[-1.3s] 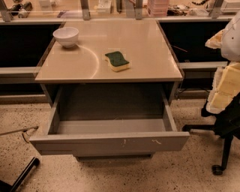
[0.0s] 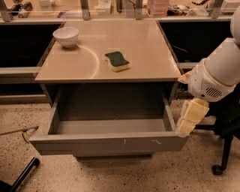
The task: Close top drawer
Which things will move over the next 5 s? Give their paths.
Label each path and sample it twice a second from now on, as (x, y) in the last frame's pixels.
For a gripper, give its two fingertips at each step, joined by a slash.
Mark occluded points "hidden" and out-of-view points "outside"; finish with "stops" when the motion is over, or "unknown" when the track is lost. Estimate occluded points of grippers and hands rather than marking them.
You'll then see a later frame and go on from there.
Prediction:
white gripper with yellow fingers: (179, 80)/(181, 135) (158, 90)/(162, 143) (140, 99)/(148, 152) (140, 102)/(148, 155) (134, 109)/(141, 164) (125, 118)/(132, 173) (119, 126)/(126, 180) (120, 129)/(127, 183) (119, 135)/(127, 188) (117, 142)/(127, 190) (117, 144)/(127, 189)

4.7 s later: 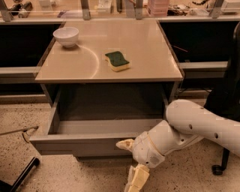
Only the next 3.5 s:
gray drawer: (110, 121) (110, 121) (110, 117) (110, 112) (110, 109) (110, 106) (110, 103) (109, 102)
white gripper with yellow fingers: (116, 145)/(127, 190) (117, 144)/(126, 188) (119, 137)/(125, 181) (122, 128)/(123, 174) (120, 121)/(120, 165) (116, 112)/(117, 155) (115, 106)/(115, 147) (114, 104)/(114, 143)

